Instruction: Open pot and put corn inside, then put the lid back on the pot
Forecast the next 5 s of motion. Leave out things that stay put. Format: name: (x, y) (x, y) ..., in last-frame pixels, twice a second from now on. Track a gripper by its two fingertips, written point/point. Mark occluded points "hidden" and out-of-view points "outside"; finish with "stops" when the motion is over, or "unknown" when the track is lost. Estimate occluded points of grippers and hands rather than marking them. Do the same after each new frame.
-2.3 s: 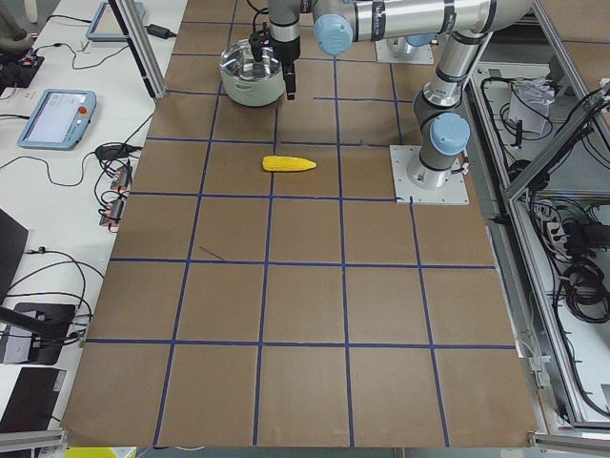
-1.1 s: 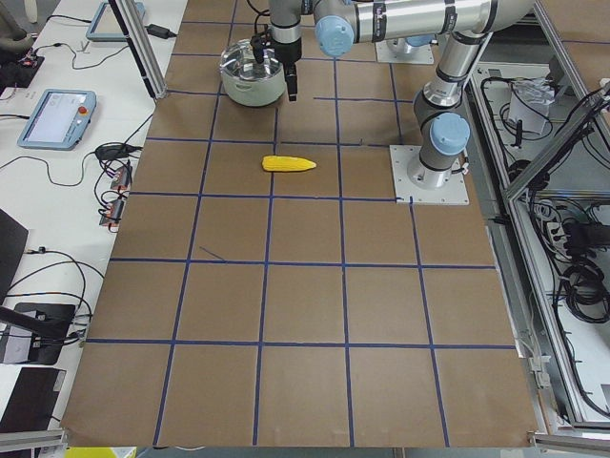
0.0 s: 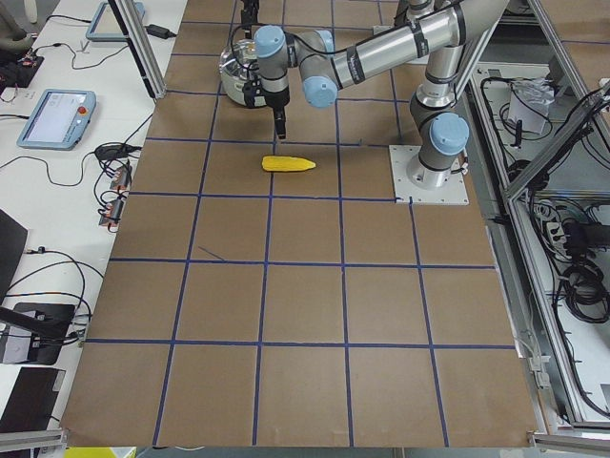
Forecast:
yellow corn cob: (288, 164) (288, 164) (288, 164) (288, 164) (288, 164) (285, 154) (282, 143) (279, 129) (276, 115) (277, 107) (278, 102)
glass pot lid: (252, 59) (252, 59) (252, 59) (251, 59) (249, 55) (245, 34) (241, 18) hidden hidden hidden hidden
robot's left gripper: (284, 137)/(282, 118) (275, 156)/(274, 137) (278, 170)/(278, 151) (277, 175)/(278, 157) (276, 173)/(276, 161) (276, 163)/(276, 159) (270, 145)/(269, 141) (264, 125)/(263, 121) (263, 118)/(262, 114) (264, 114)/(263, 110) (266, 107)/(265, 103)
robot's right gripper: (250, 39)/(255, 27) (247, 54)/(253, 41) (248, 61)/(255, 47) (249, 62)/(253, 53) (247, 58)/(251, 50) (242, 41)/(246, 33) (238, 12)/(241, 5) outside outside stops

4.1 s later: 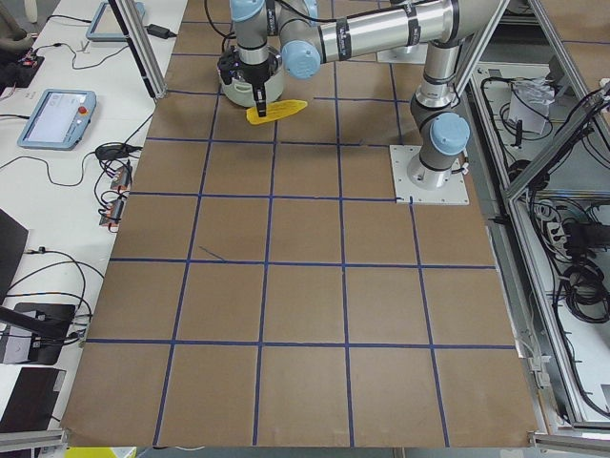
yellow corn cob: (275, 112) (277, 106) (279, 100) (271, 86) (261, 69) (251, 54) (251, 72) stops
robot's left gripper: (263, 117)/(262, 113) (264, 114)/(263, 110) (268, 98)/(267, 95) (262, 57)/(261, 54) (238, 53)/(237, 50) (237, 57)/(238, 54) (239, 63)/(240, 50) (233, 56)/(233, 41) (226, 58)/(226, 42) (216, 66)/(219, 49) (202, 85)/(204, 63)
robot's right gripper: (255, 0)/outside (255, 0)/outside (255, 1)/outside (255, 1)/outside (255, 0)/outside (255, 1)/outside outside outside (253, 2)/outside (255, 16)/(257, 9) (251, 40)/(254, 32)

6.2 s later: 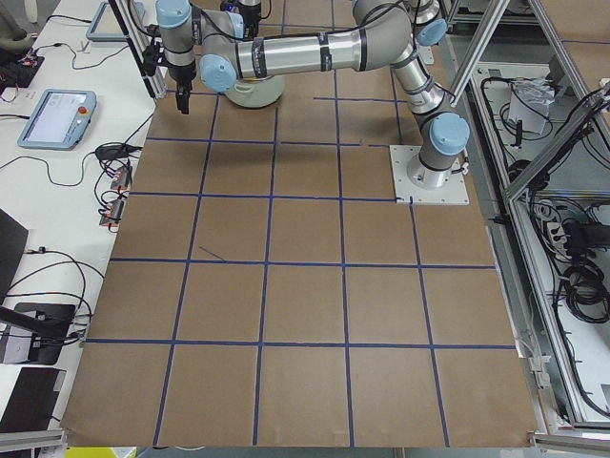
robot's left gripper: (186, 114)/(189, 92) (213, 87)/(215, 65) (262, 79)/(262, 58) (268, 75)/(268, 54) (261, 72)/(261, 51) (251, 84)/(252, 63) (235, 99)/(236, 77) (251, 73)/(252, 51) (282, 60)/(281, 38) (305, 71)/(304, 49) (297, 78)/(297, 56)
robot's right gripper: (250, 59)/(253, 52) (250, 60)/(253, 53) (249, 59)/(252, 52) (248, 59)/(251, 51) (248, 59)/(251, 52) (247, 59)/(251, 52) (243, 58)/(249, 45) (232, 58)/(238, 45) (233, 59)/(235, 54) (230, 54)/(232, 49) (237, 34)/(239, 24)

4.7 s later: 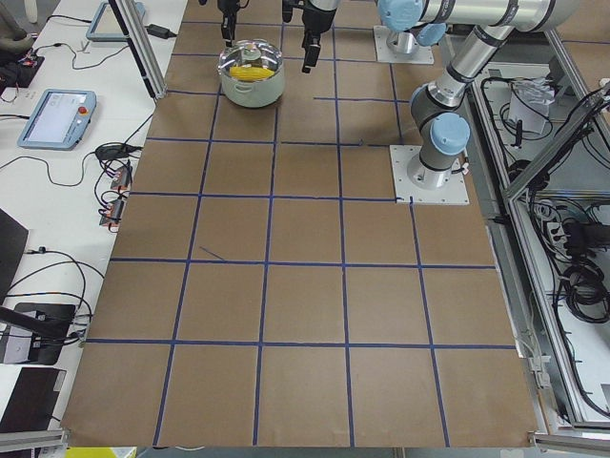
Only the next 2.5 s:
robot's left gripper: (305, 73)/(304, 51) (291, 81)/(292, 59) (271, 94)/(273, 72) (260, 98)/(262, 76) (255, 101)/(256, 78) (254, 104)/(255, 81)
robot's right gripper: (229, 48)/(232, 42) (245, 23)/(245, 9) (270, 1)/outside (284, 2)/outside outside outside

